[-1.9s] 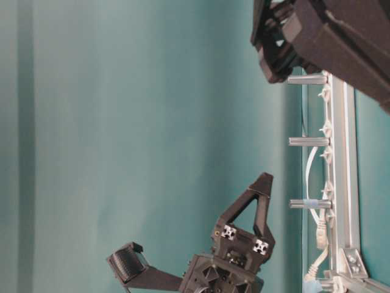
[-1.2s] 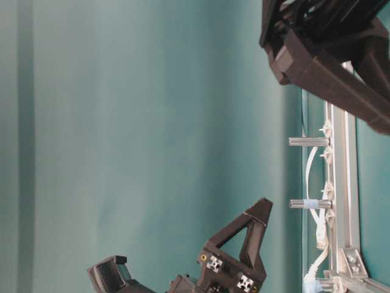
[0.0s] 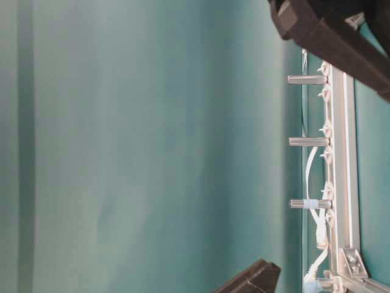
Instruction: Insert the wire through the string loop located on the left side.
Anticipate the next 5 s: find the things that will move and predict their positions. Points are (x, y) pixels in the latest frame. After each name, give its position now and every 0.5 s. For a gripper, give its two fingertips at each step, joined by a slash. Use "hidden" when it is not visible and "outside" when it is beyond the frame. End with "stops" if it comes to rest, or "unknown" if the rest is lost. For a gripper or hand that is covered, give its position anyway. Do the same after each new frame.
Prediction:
left gripper: (266, 261)/(277, 266) (278, 272)/(292, 281) (281, 274)/(296, 284) (285, 277)/(300, 287) (286, 278)/(302, 289) (286, 278)/(302, 289) (286, 278)/(302, 289) (286, 278)/(302, 289) (286, 278)/(302, 289) (287, 278)/(302, 289) (291, 281)/(306, 292)

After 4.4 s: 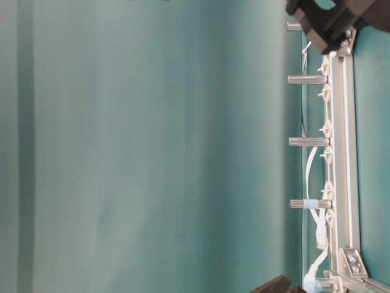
left gripper: (286, 278)/(302, 289) (290, 280)/(305, 291) (294, 283)/(310, 292) (298, 287)/(313, 292) (299, 288)/(314, 292) outside outside outside outside outside outside

